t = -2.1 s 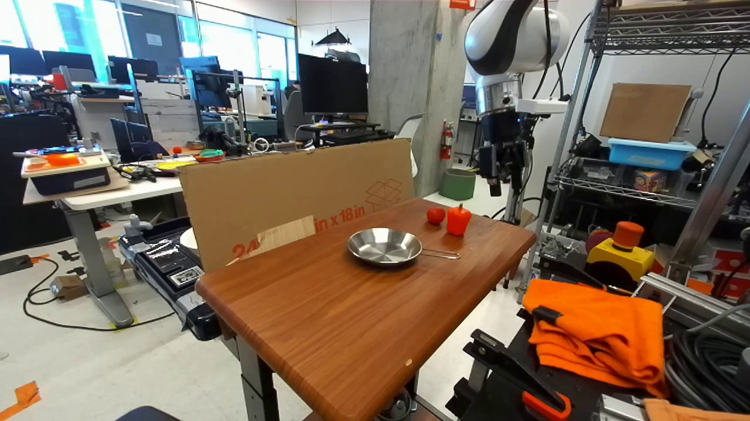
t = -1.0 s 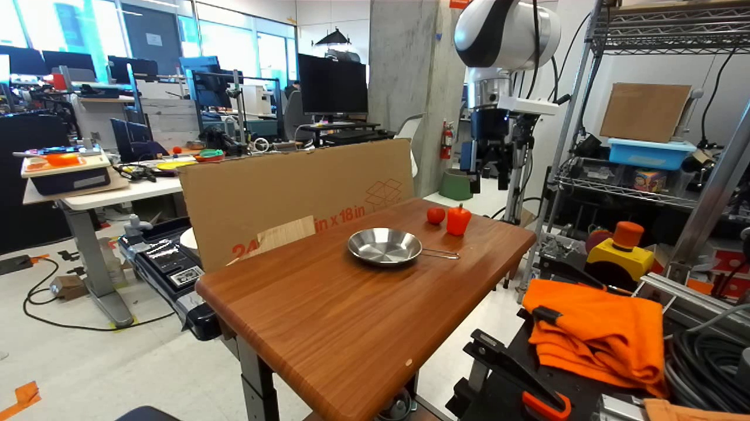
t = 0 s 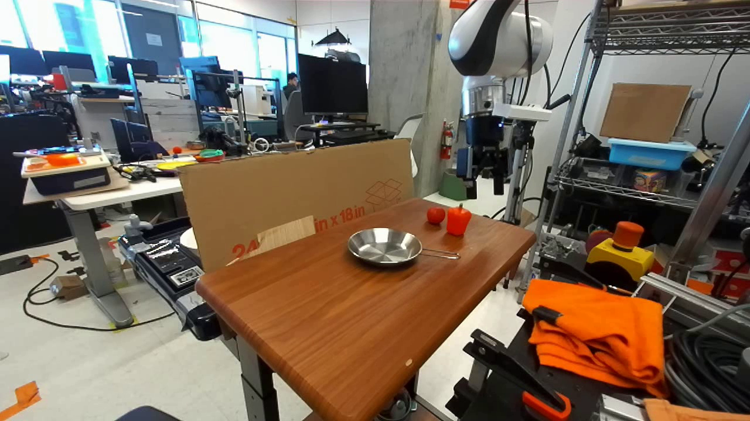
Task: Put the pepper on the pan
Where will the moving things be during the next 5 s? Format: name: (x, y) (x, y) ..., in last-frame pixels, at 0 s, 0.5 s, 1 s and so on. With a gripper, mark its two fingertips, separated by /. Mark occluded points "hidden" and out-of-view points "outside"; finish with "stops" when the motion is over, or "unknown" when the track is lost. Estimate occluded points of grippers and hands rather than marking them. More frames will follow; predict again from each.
gripper: (498, 195)/(473, 199) (489, 196)/(465, 201) (484, 191)/(461, 196) (480, 198)/(455, 204) (488, 205)/(462, 213) (496, 204)/(470, 215) (490, 202)/(466, 213) (488, 201)/(465, 211) (484, 200)/(462, 210) (472, 198)/(454, 207) (466, 201)/(448, 210)

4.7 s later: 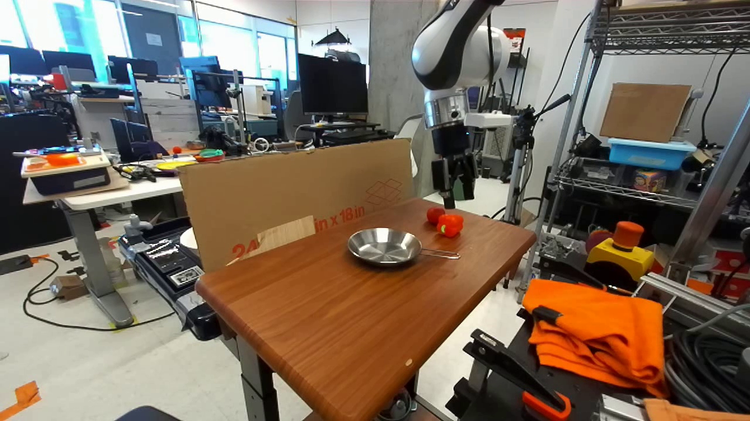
gripper: (469, 199)/(451, 208) (466, 204)/(448, 211) (470, 204)/(451, 211) (477, 200)/(459, 209) (483, 199)/(466, 209) (477, 196)/(460, 206) (474, 205)/(456, 215) (478, 216)/(460, 227) (475, 215)/(460, 224) (474, 213)/(459, 222) (471, 218)/(466, 221)

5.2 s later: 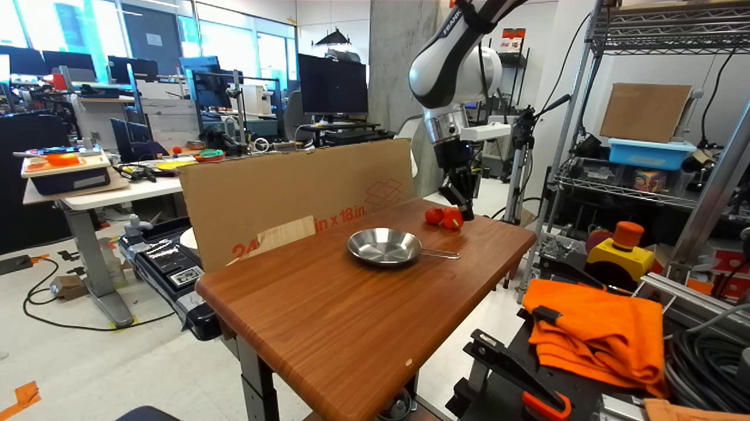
gripper: (469, 219)/(469, 220) (470, 219)/(469, 219) (474, 212)/(461, 219) (481, 202)/(458, 215) (485, 197)/(457, 210) (486, 198)/(459, 212) (483, 205)/(467, 213) (483, 205)/(467, 213) (485, 192)/(458, 205) (472, 184)/(448, 192) (464, 188)/(446, 192)

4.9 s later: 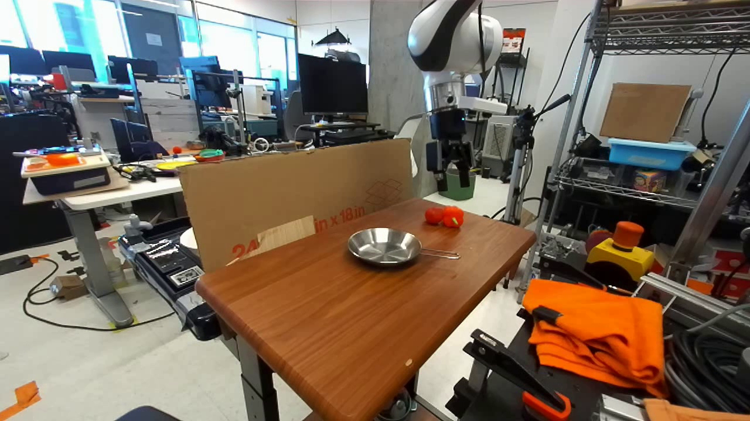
gripper: (465, 187)/(445, 191) (464, 190)/(452, 194) (468, 190)/(454, 195) (478, 200)/(463, 205) (480, 201)/(464, 208) (475, 198)/(459, 205) (473, 197)/(456, 204) (472, 197)/(456, 204) (470, 203)/(461, 207) stops

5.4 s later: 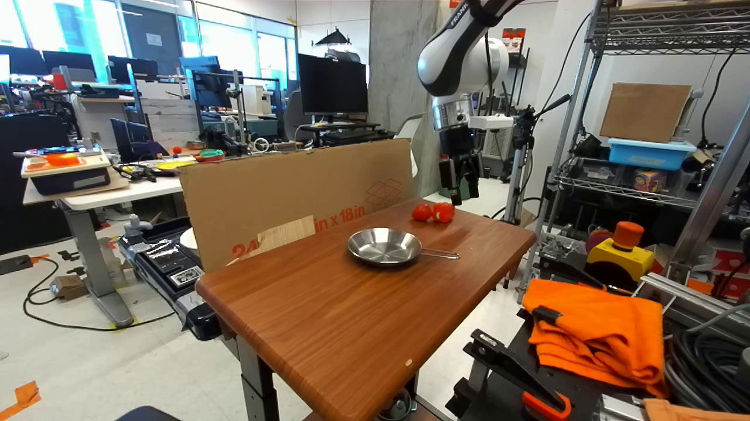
gripper: (474, 197)/(459, 205) (468, 187)/(452, 194) (467, 186)/(451, 193) (467, 180)/(451, 186) (467, 175)/(450, 182) (468, 182)/(451, 189) (469, 188)/(452, 195) (463, 186)/(446, 194) (459, 185)/(442, 193) (457, 188)/(441, 197) (453, 194)/(437, 203)

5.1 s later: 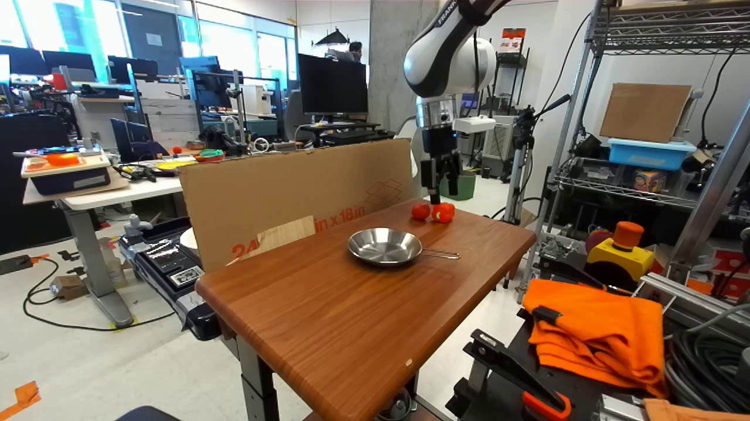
gripper: (453, 195)/(437, 204) (455, 195)/(439, 204) (460, 192)/(443, 200) (457, 199)/(450, 203) stops

